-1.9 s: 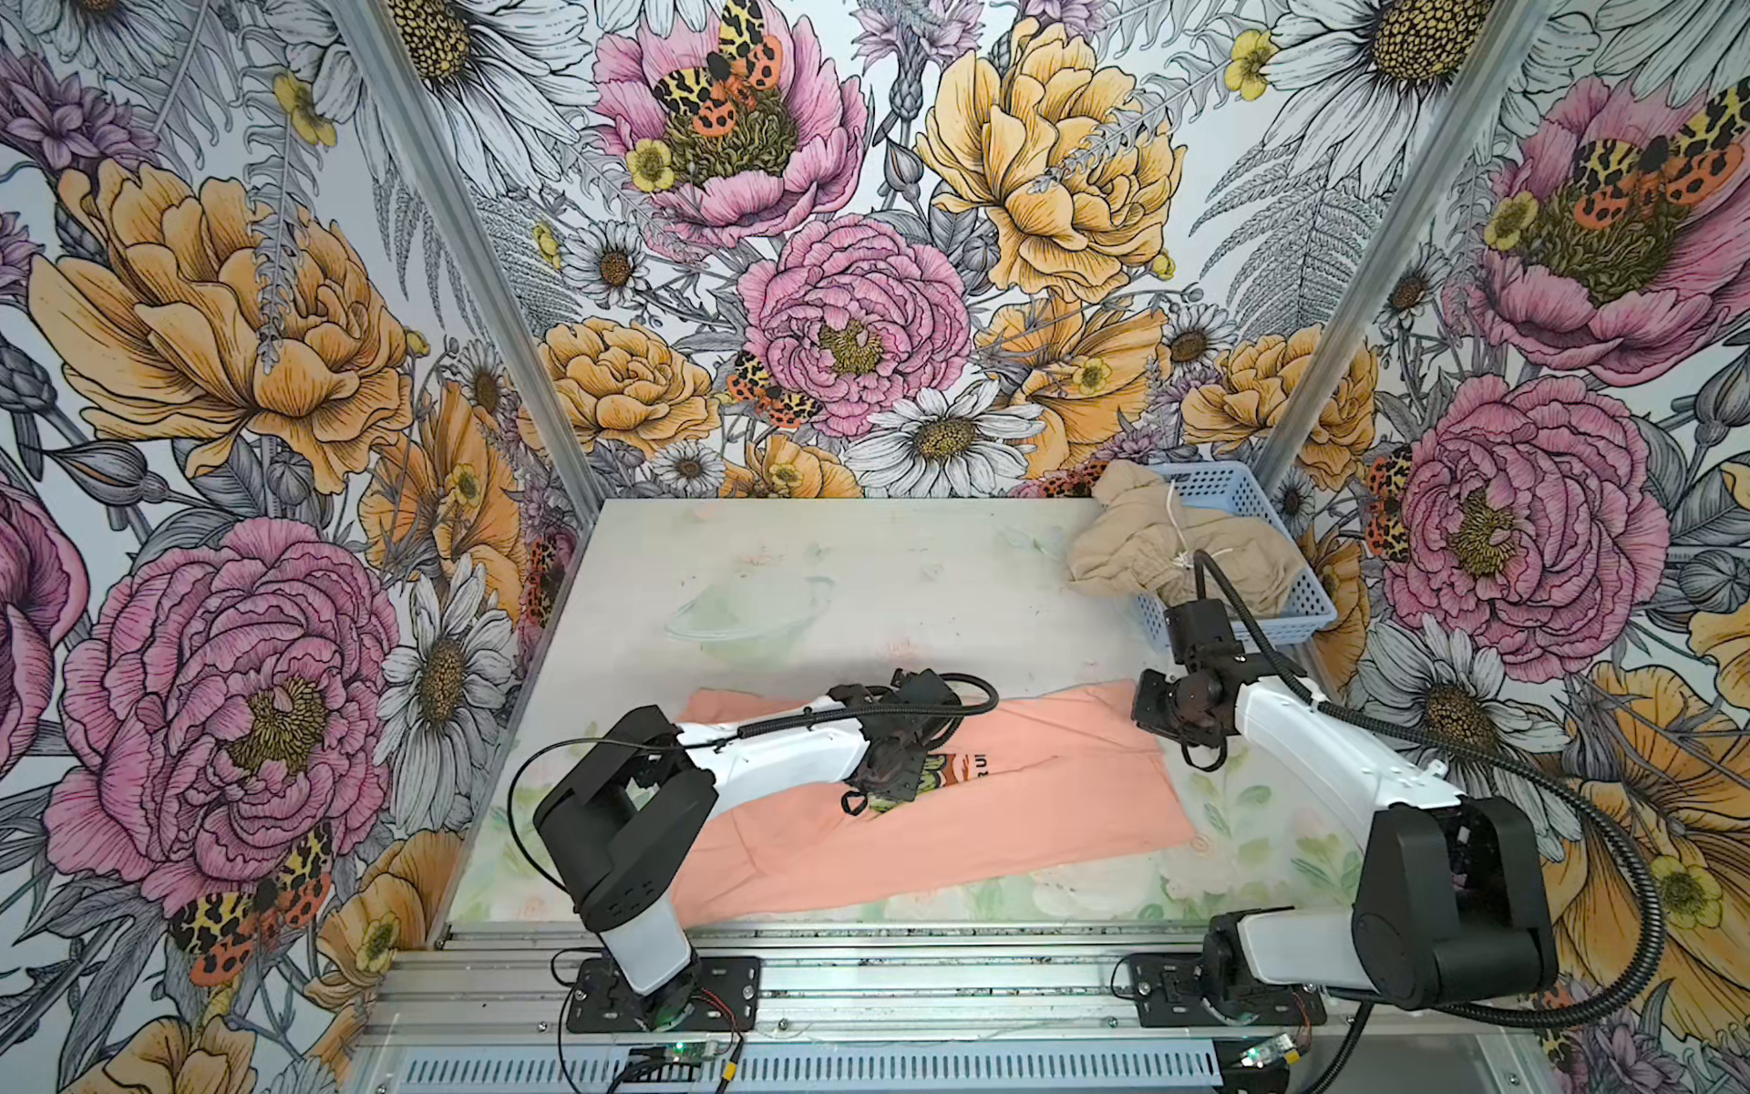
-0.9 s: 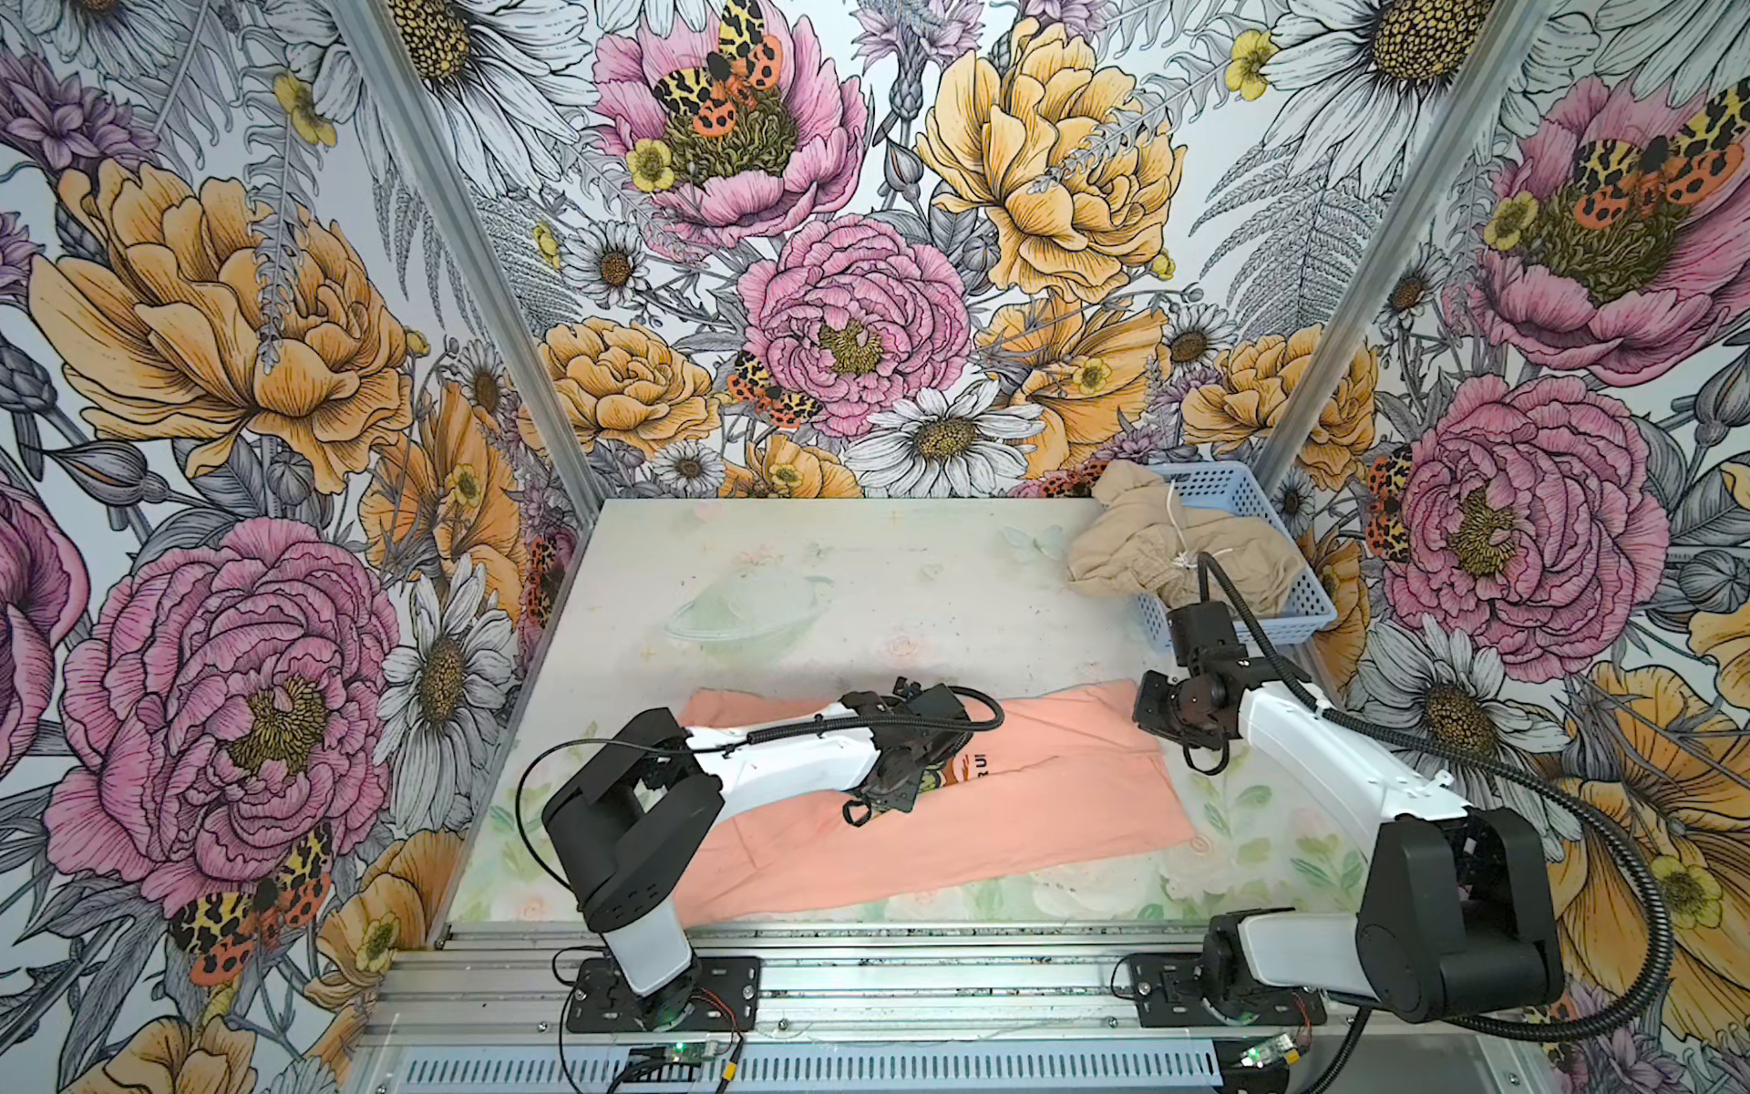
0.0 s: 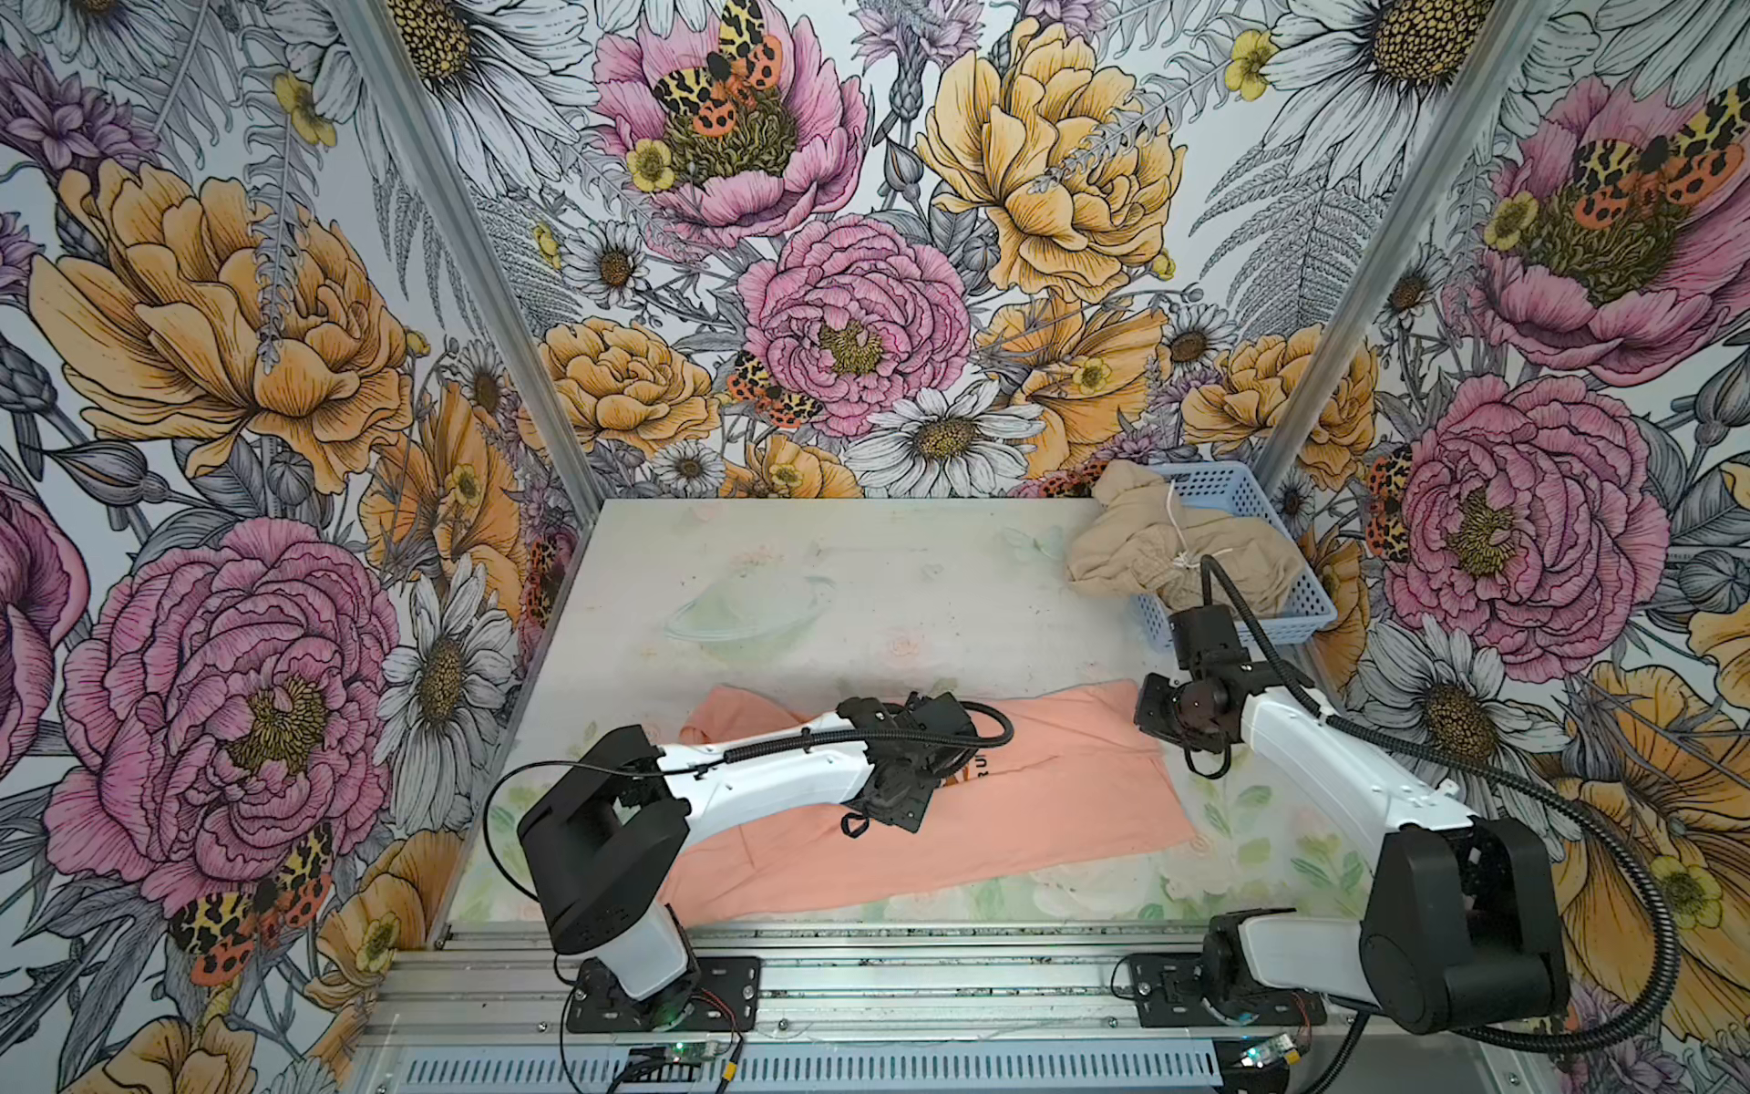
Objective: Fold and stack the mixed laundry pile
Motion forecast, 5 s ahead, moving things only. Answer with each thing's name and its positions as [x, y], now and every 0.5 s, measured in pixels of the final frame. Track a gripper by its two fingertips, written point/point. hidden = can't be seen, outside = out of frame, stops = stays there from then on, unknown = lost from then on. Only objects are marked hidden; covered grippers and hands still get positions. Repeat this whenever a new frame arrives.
left gripper: [924, 810]/[924, 804] [895, 812]/[895, 807] [808, 838]/[806, 831] [793, 850]/[791, 841] [794, 852]/[792, 844] [795, 853]/[792, 845] [784, 853]/[779, 839] [775, 853]/[767, 835] stops
right gripper: [1137, 725]/[1143, 703] [1137, 725]/[1143, 703] [1133, 725]/[1138, 703] [1132, 725]/[1137, 703] [1132, 725]/[1137, 703] [1132, 725]/[1137, 703] [1129, 725]/[1134, 703] [1124, 727]/[1130, 705] [1121, 699]/[1127, 680] [1116, 688]/[1120, 678] [1113, 669]/[1116, 663]

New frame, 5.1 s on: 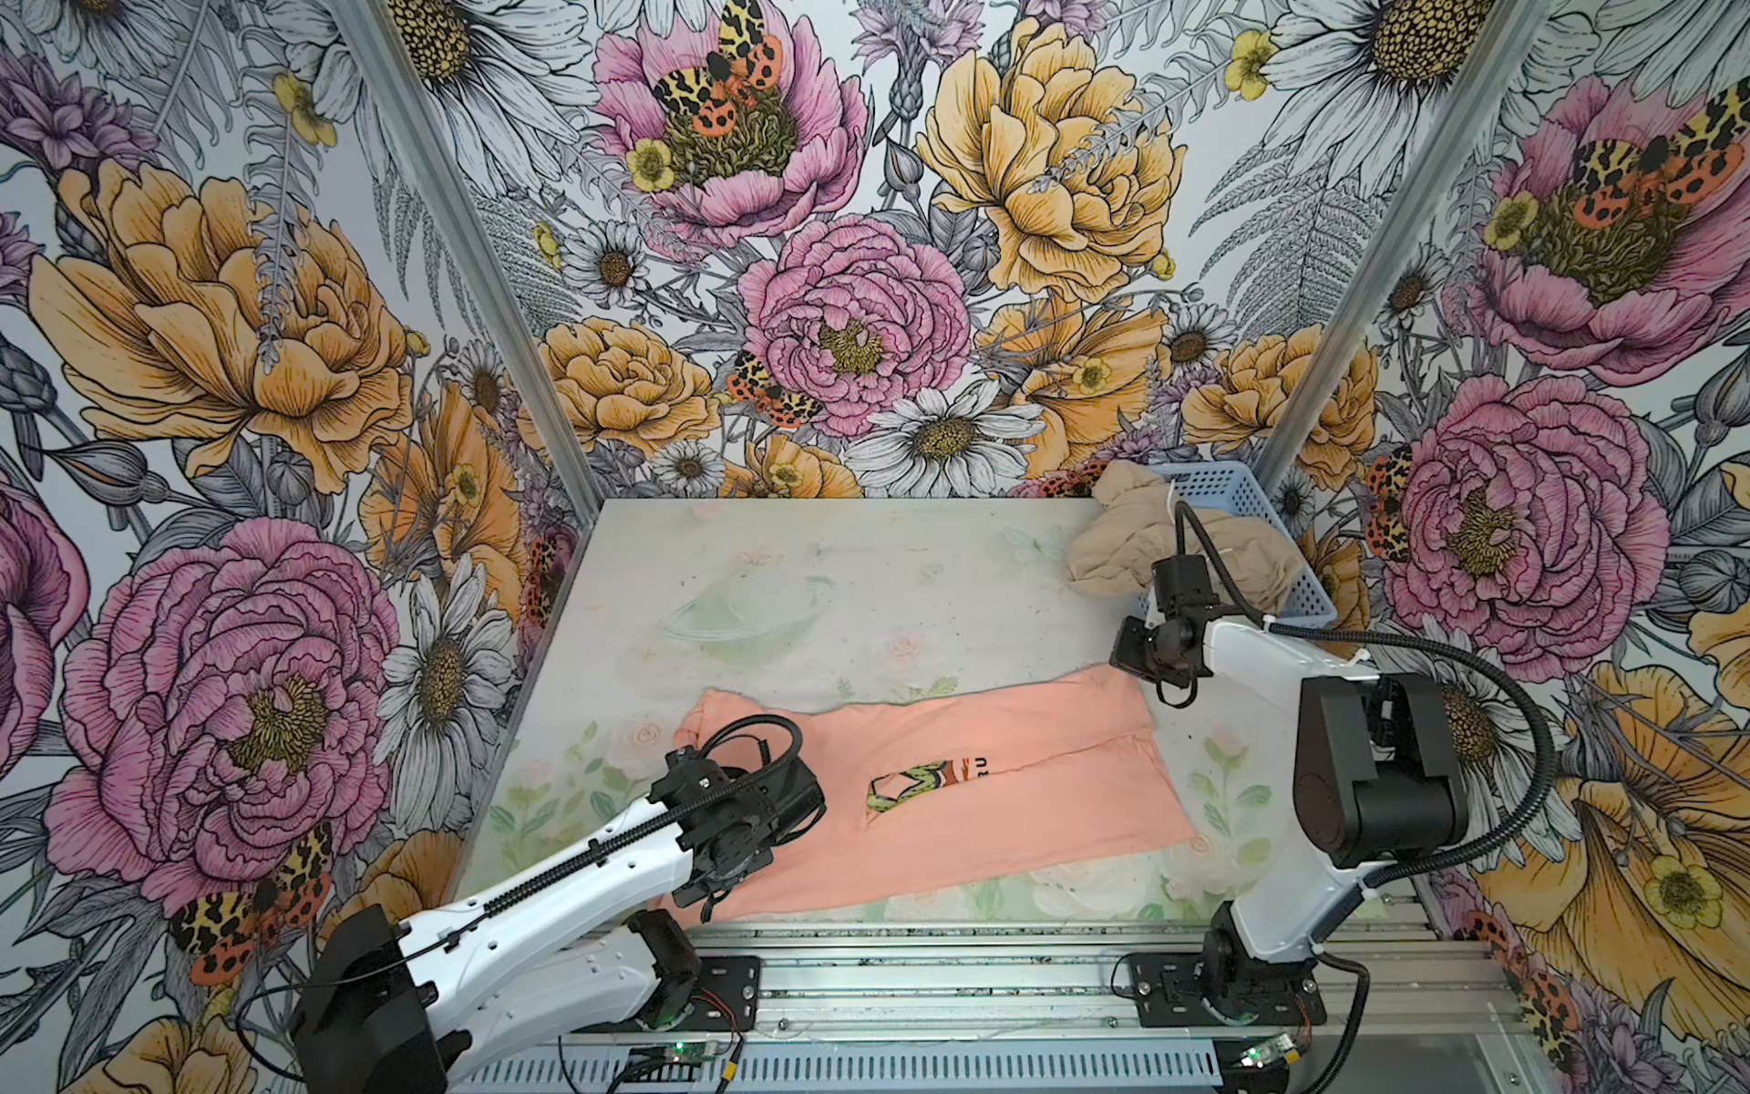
peach printed T-shirt: [919, 793] [919, 793] [919, 793] [919, 793] [919, 793] [919, 793] [919, 793] [919, 793] [917, 784] [915, 769] [898, 700]
left gripper: [771, 859]/[766, 845] [774, 864]/[766, 848] [761, 824]/[749, 809] [733, 738]/[714, 725] [738, 695]/[716, 692] [722, 711]/[697, 706] [689, 717]/[670, 714] [666, 729]/[654, 722] [691, 749]/[682, 741] [723, 757]/[715, 749] [740, 619]/[732, 614]
right gripper: [1113, 665]/[1116, 659] [1113, 663]/[1117, 653] [1095, 672]/[1099, 653] [1050, 686]/[1053, 662] [1050, 686]/[1053, 662] [1069, 689]/[1072, 667] [1077, 689]/[1080, 676] [1085, 687]/[1088, 678] [1083, 690]/[1084, 682] [1080, 694]/[1080, 686] [1072, 682]/[1072, 674]

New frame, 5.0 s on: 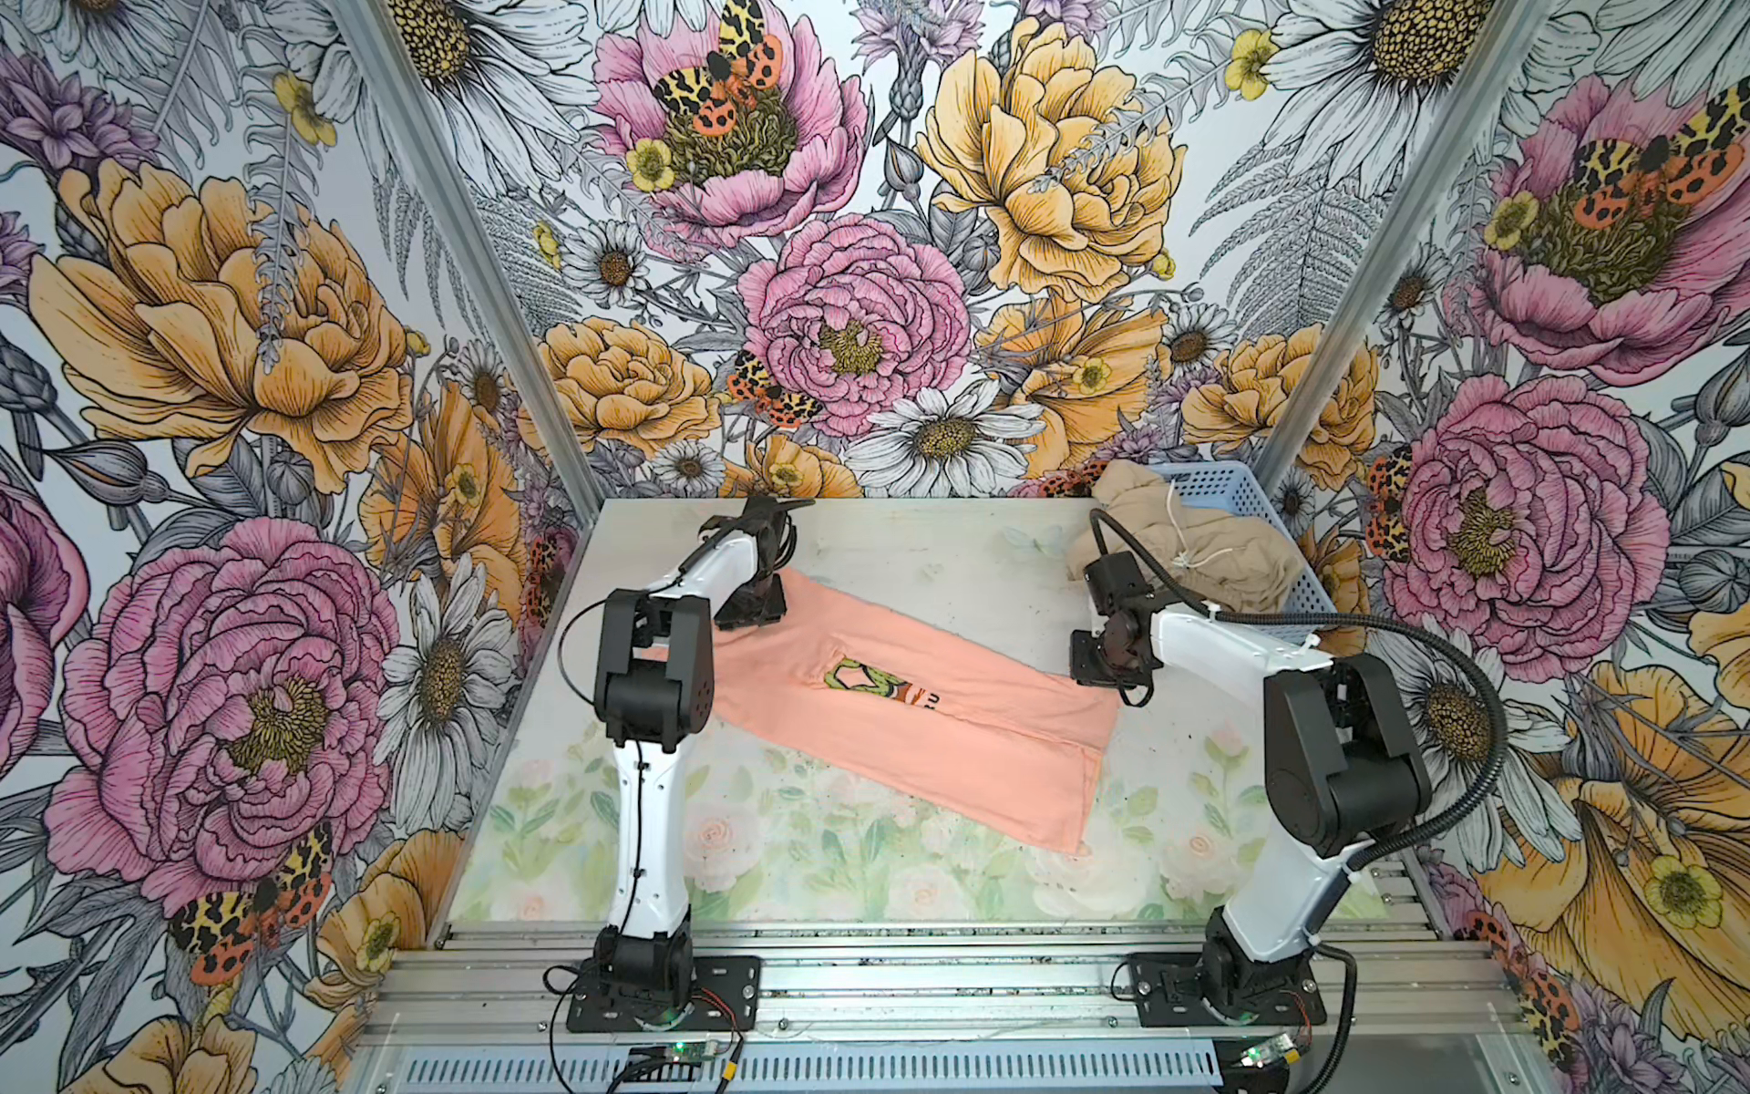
peach printed T-shirt: [897, 703] [898, 683] [890, 681] [891, 703] [920, 711] [922, 711] [922, 711] [922, 711] [920, 713] [916, 709] [910, 648]
left gripper: [736, 626]/[727, 621] [756, 590]/[748, 584] [746, 602]/[738, 597] [823, 578]/[814, 573] [899, 576]/[890, 571] [882, 613]/[881, 586] [861, 815]/[859, 787] [868, 890]/[865, 872] [864, 901]/[861, 891] [855, 881]/[852, 873] [836, 761]/[834, 756]
right gripper: [1075, 681]/[1075, 673] [1044, 714]/[1044, 706] [1017, 755]/[1017, 747] [983, 824]/[981, 816] [1000, 804]/[997, 784] [1022, 856]/[1025, 831] [1018, 876]/[1023, 856] [1015, 880]/[1018, 866] [1024, 885]/[1027, 875] [1022, 866]/[1024, 858] [1008, 732]/[1011, 727]

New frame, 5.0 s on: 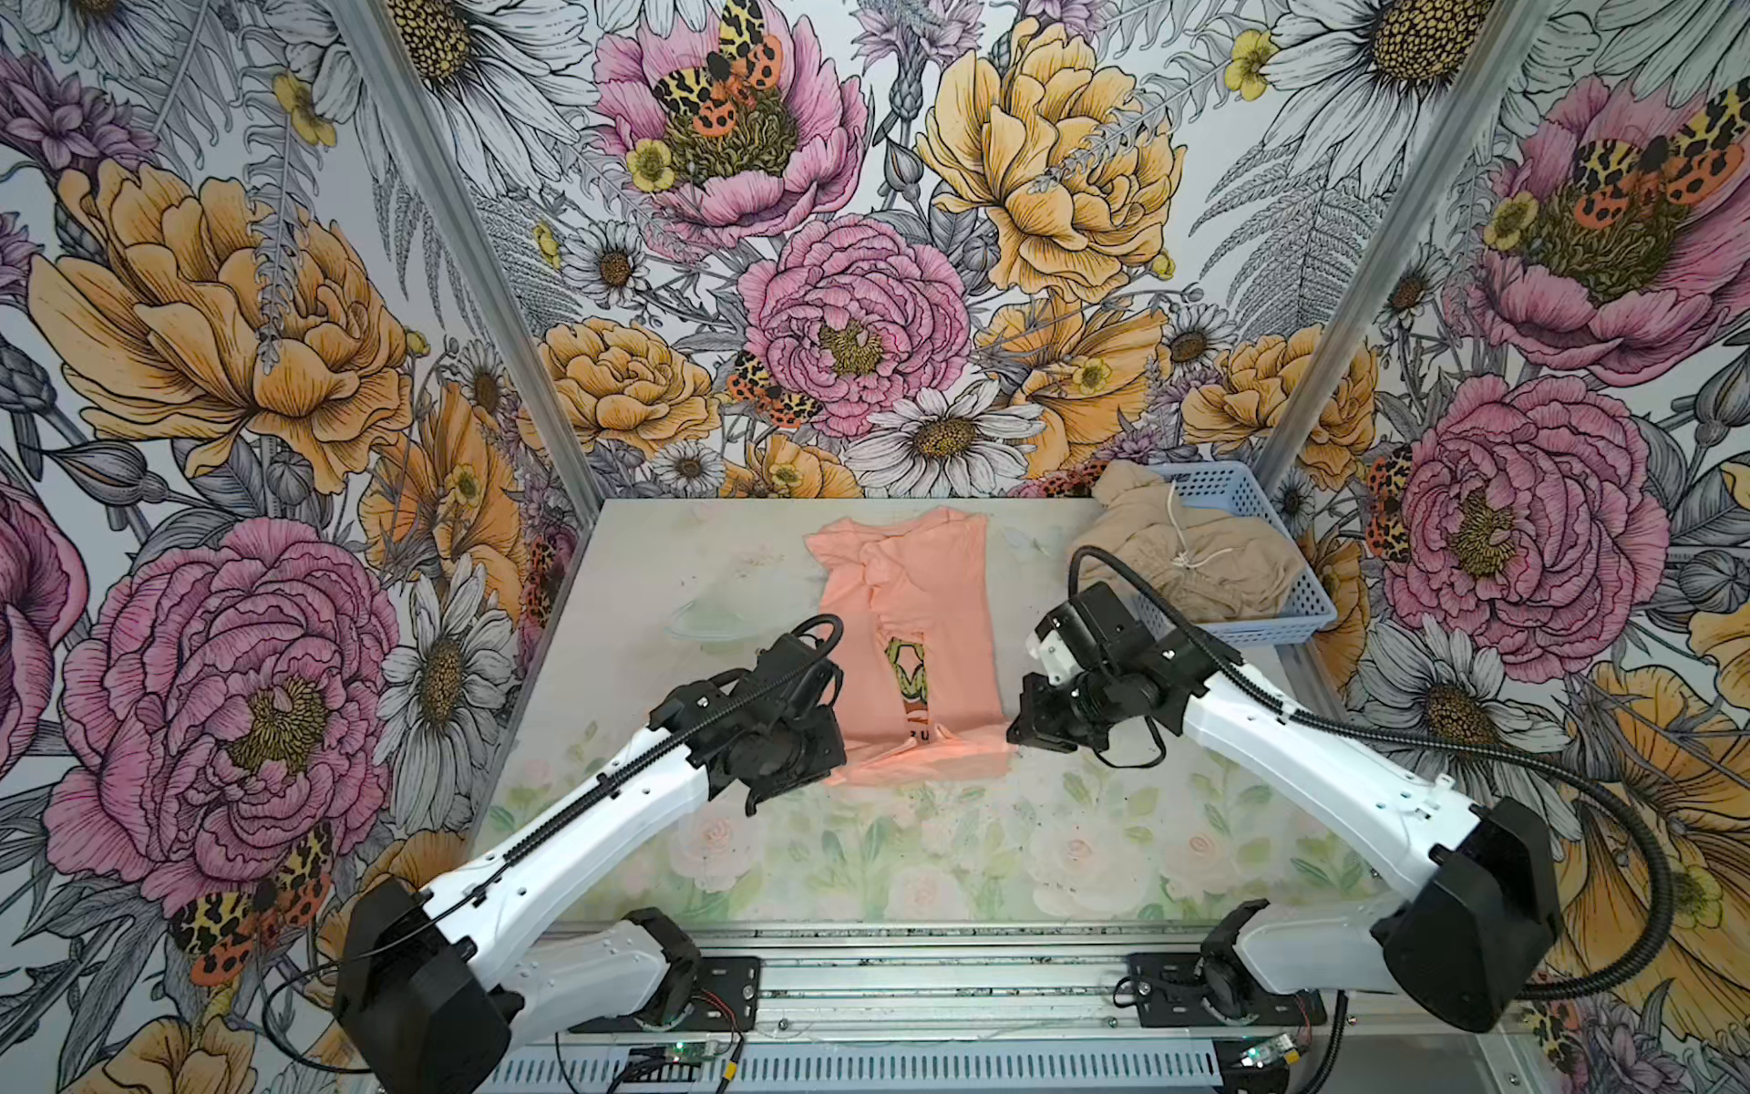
left gripper: [837, 769]/[834, 763] [834, 662]/[828, 659] [828, 644]/[821, 642] [824, 635]/[815, 632] [830, 677]/[820, 672] [837, 719]/[824, 712] [837, 742]/[830, 738] [849, 734]/[839, 732] [870, 681]/[845, 678] [858, 653]/[835, 652] [841, 645]/[818, 644]
right gripper: [1009, 738]/[1012, 733] [995, 645]/[998, 640] [987, 625]/[989, 618] [980, 612]/[983, 604] [987, 651]/[990, 641] [995, 690]/[997, 677] [1006, 728]/[1009, 719] [1012, 728]/[1016, 718] [995, 673]/[1003, 656] [985, 640]/[994, 625] [984, 623]/[992, 607]

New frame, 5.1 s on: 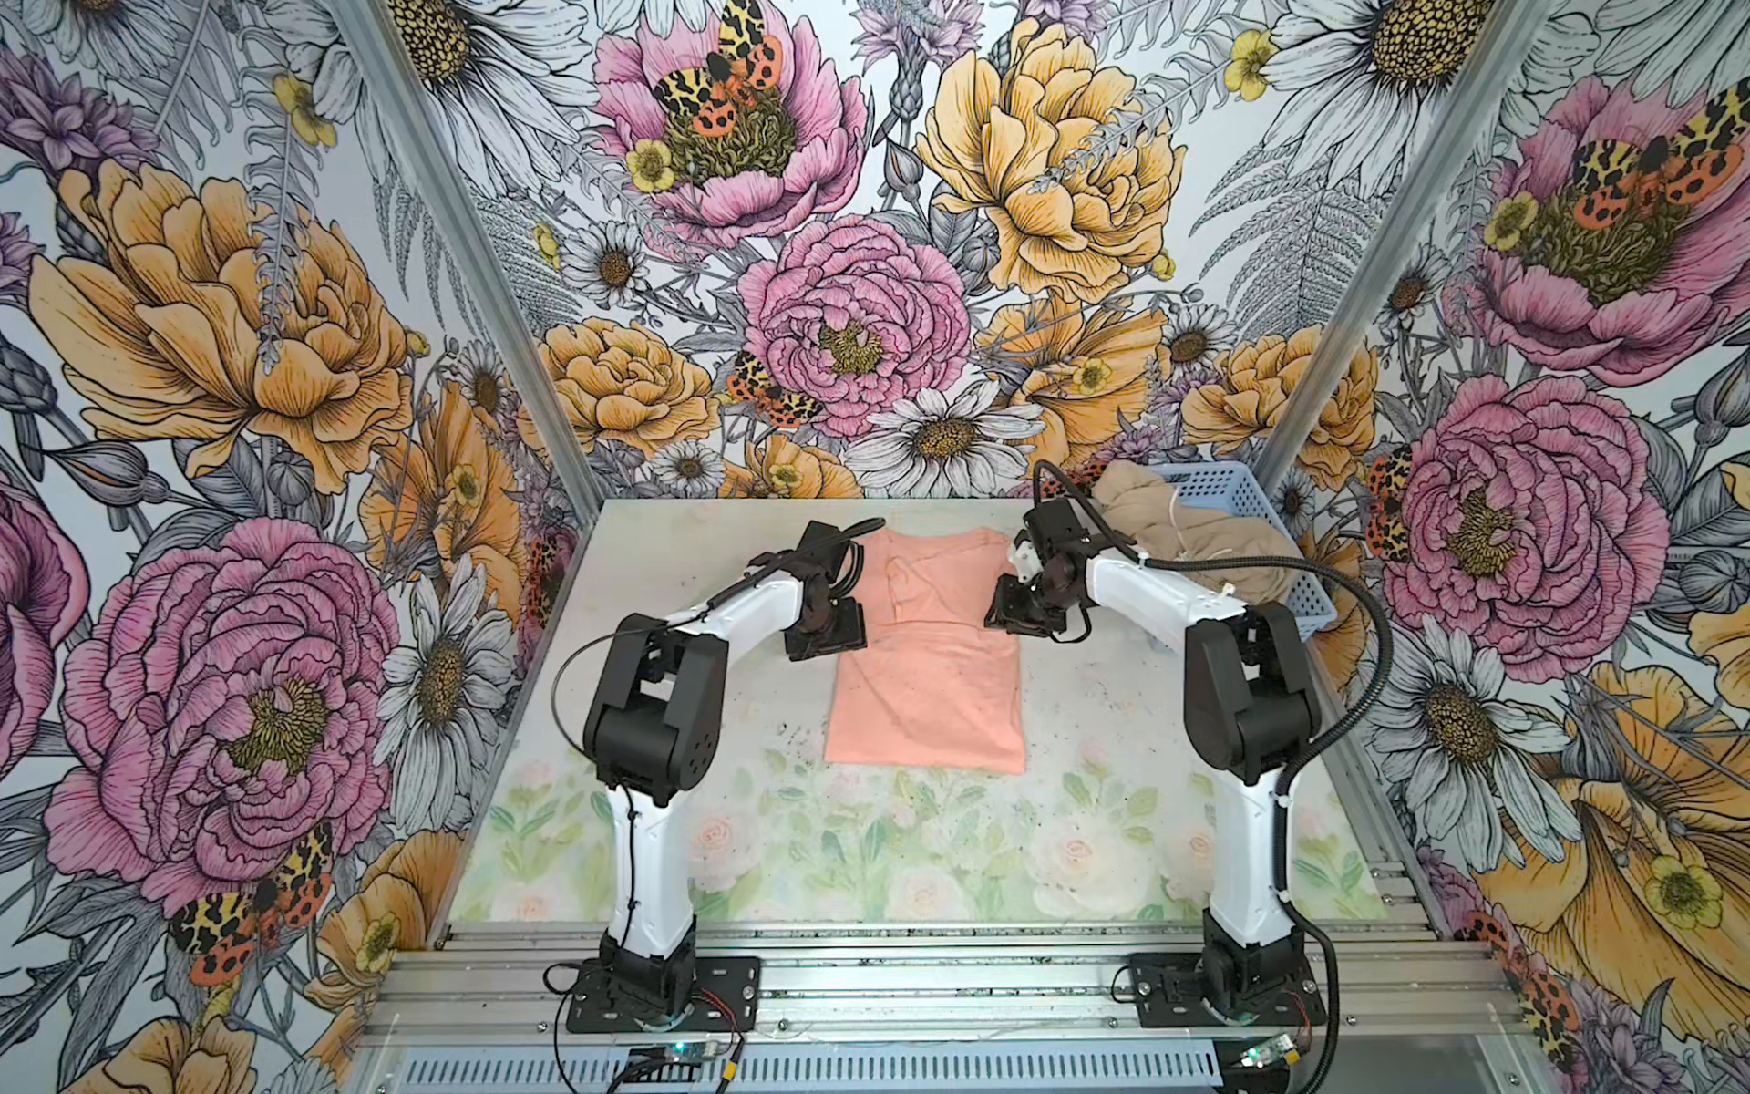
peach printed T-shirt: [927, 648] [927, 648] [927, 648] [927, 648] [925, 667] [927, 708] [937, 718] [937, 703] stops
left gripper: [834, 654]/[809, 651] [837, 730]/[816, 722] [844, 766]/[831, 756] [842, 764]/[835, 759] [845, 785]/[841, 780] [854, 812]/[851, 805] [850, 756]/[848, 749] [842, 688]/[838, 684] [838, 648]/[829, 645] [840, 641]/[815, 641] [870, 668]/[845, 667]
right gripper: [987, 626]/[995, 610] [1004, 712]/[1012, 696] [1006, 763]/[1013, 750] [1010, 759]/[1014, 753] [1021, 760]/[1024, 755] [1042, 767]/[1044, 761] [1045, 726]/[1048, 720] [1023, 661]/[1026, 655] [1008, 621]/[1014, 615] [1000, 608]/[1016, 600] [978, 645]/[989, 633]

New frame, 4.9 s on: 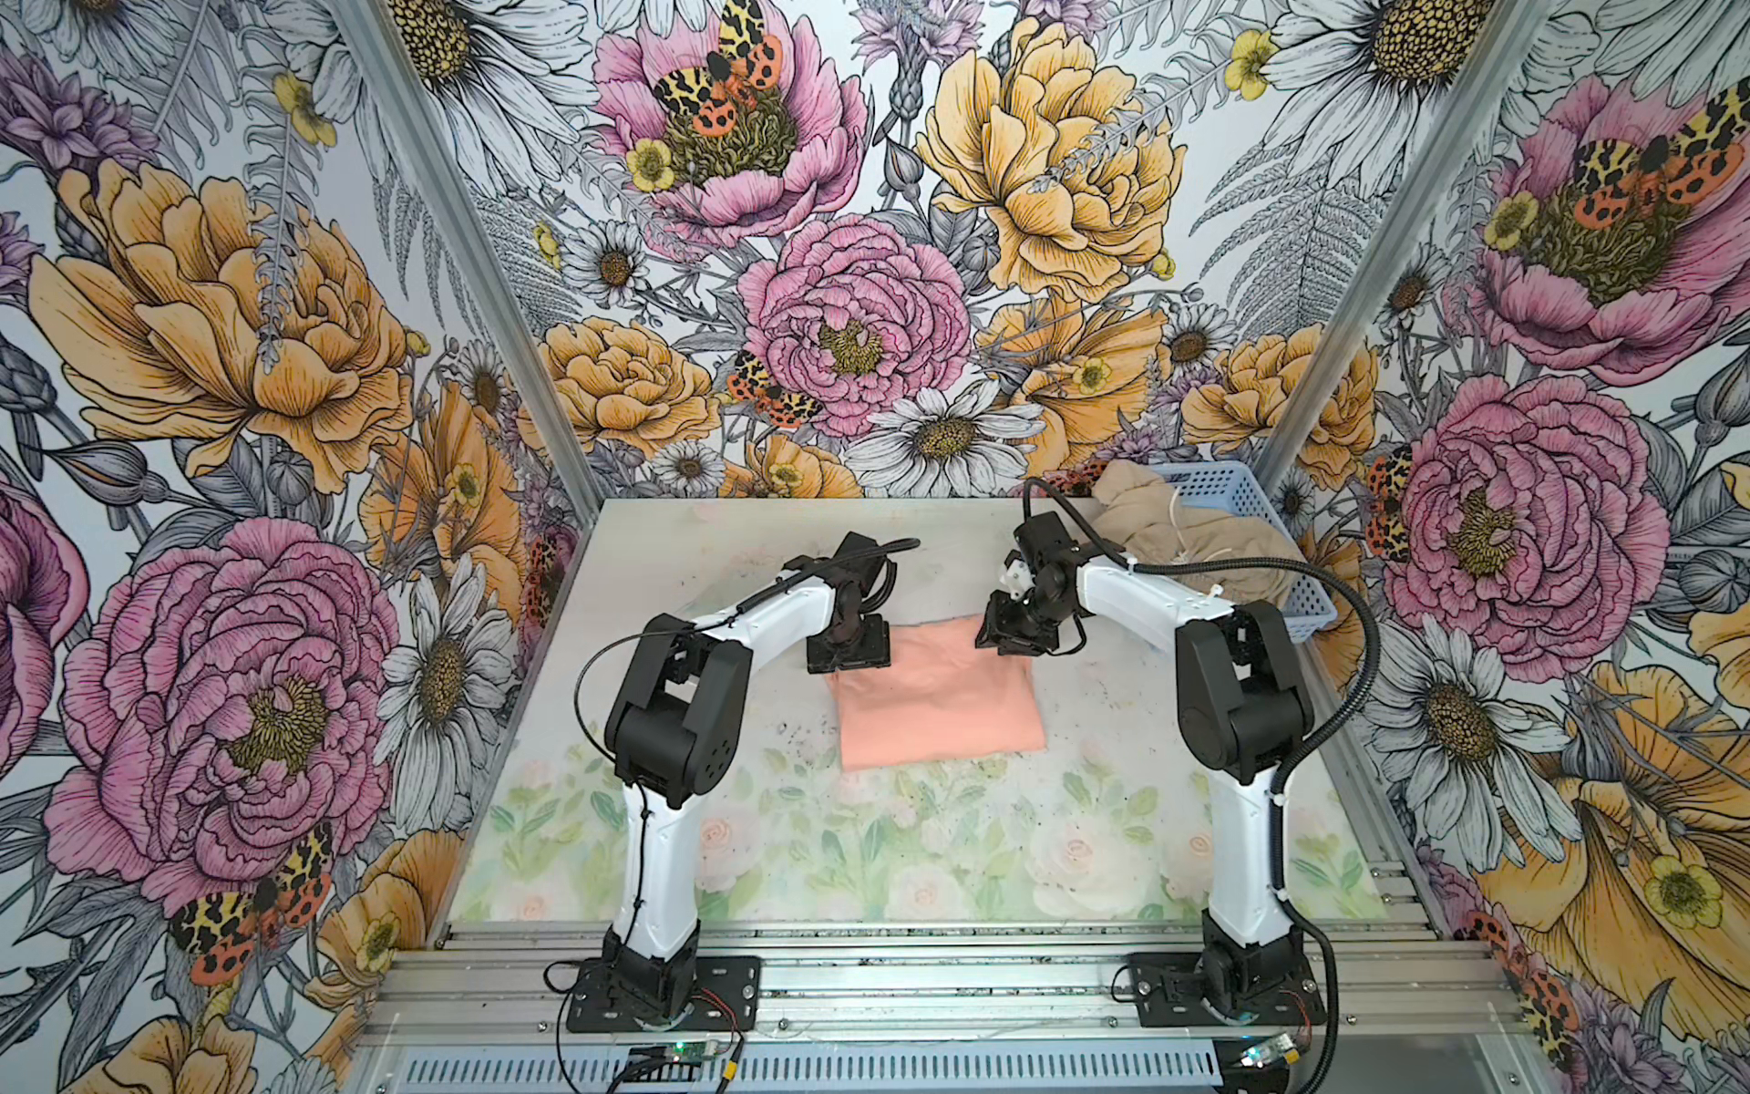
peach printed T-shirt: [935, 692] [935, 692] [918, 692] [901, 692] [802, 679] [698, 688] [655, 692] stops
left gripper: [864, 667]/[839, 667] [891, 670]/[867, 667] [889, 687]/[866, 684] [887, 704]/[864, 701] [789, 690]/[767, 687] [692, 697]/[670, 692] [691, 689]/[668, 685] [774, 676]/[752, 668] [815, 673]/[796, 662] stops
right gripper: [976, 645]/[987, 635] [987, 643]/[998, 629] [1010, 645]/[1022, 631] [1033, 648]/[1046, 634] [1039, 648]/[1052, 634] [1033, 640]/[1047, 627] [1069, 603]/[1081, 586] [1133, 557]/[1147, 538] [1158, 550]/[1169, 537] [1183, 502]/[1189, 494] [1209, 449]/[1214, 440]

